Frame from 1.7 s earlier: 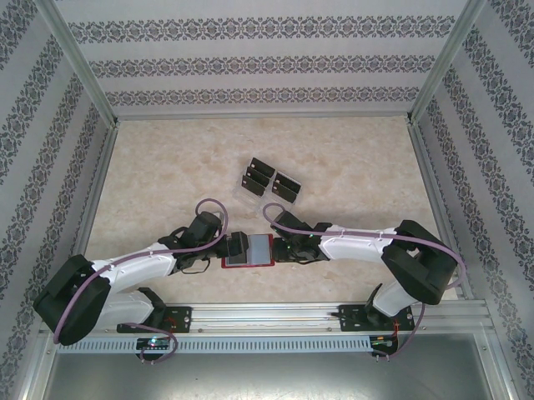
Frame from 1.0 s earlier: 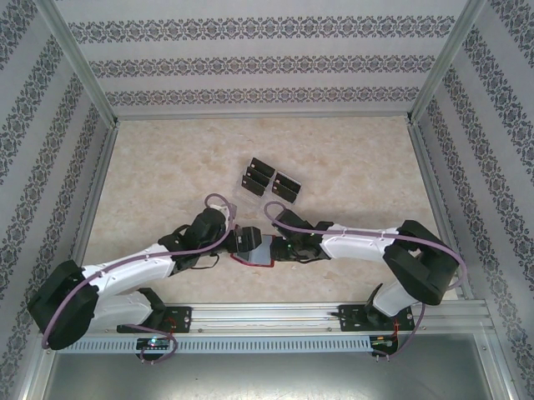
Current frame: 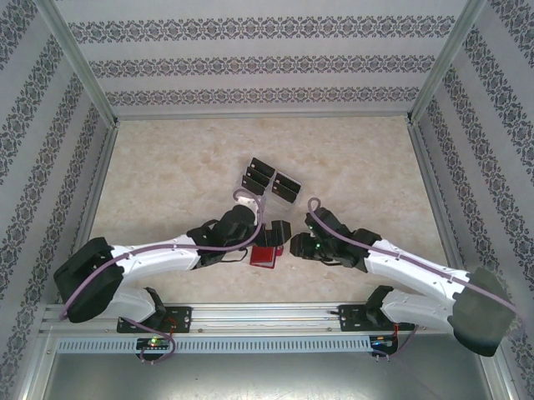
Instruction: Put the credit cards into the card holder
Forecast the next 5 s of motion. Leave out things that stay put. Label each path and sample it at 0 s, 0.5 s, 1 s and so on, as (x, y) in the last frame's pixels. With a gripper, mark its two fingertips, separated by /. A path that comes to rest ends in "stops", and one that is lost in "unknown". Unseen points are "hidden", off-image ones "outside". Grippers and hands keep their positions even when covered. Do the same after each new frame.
robot's left gripper: (265, 227)/(289, 228) (228, 213)/(255, 209) (220, 223)/(249, 226) (230, 226)/(258, 232) (234, 230)/(261, 236) (232, 232)/(260, 236) stops
robot's right gripper: (293, 247)/(302, 248) (268, 253)/(275, 253) (266, 258)/(271, 258) (265, 259)/(269, 259) (265, 258)/(270, 259) (276, 241)/(286, 242) (277, 244)/(289, 244) (278, 243)/(286, 243) (281, 244)/(284, 244) (280, 247)/(280, 247) (268, 244)/(268, 244)

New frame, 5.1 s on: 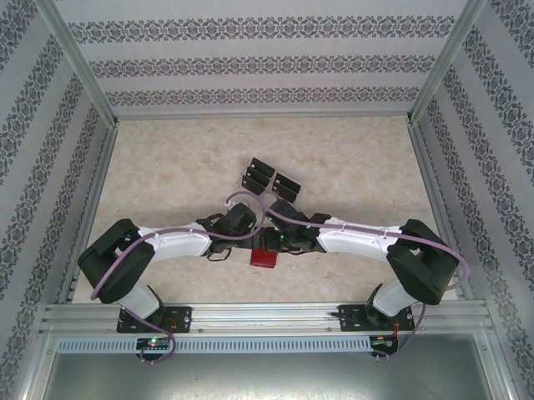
robot's left gripper: (231, 234)/(259, 237) (230, 234)/(258, 236) (222, 235)/(251, 236) (220, 239)/(248, 240) (222, 238)/(250, 240) (225, 236)/(254, 238) (225, 235)/(253, 238) (218, 221)/(247, 221) (173, 190)/(205, 186) (147, 193)/(178, 191) (155, 188)/(184, 187)
robot's right gripper: (267, 244)/(268, 244) (266, 245)/(266, 245) (264, 247)/(264, 247) (265, 247)/(266, 247) (265, 247)/(266, 247) (266, 247)/(267, 247) (264, 241)/(276, 242) (292, 224)/(310, 228) (333, 204)/(361, 214) (362, 181)/(391, 193) (351, 183)/(380, 186)

